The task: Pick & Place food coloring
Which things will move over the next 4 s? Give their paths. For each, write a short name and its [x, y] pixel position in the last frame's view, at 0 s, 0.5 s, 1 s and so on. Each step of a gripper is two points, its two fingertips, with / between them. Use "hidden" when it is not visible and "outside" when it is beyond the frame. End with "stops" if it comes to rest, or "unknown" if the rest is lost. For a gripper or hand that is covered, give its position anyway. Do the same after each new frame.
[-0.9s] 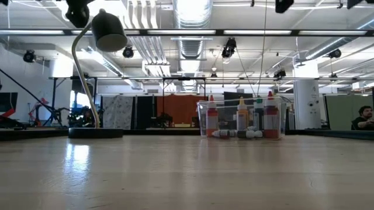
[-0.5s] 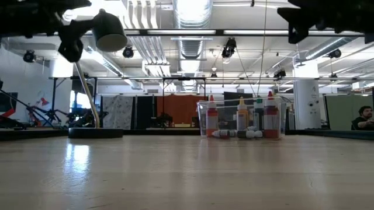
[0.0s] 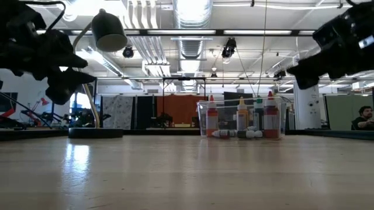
robot's left gripper: [91, 77]/[87, 65] [91, 52]/[86, 38] [90, 57]/[85, 44] [91, 59]/[85, 46] stops
robot's right gripper: [294, 59]/[285, 66] [310, 50]/[298, 57] [313, 32]/[301, 40] [315, 34]/[302, 42] stops

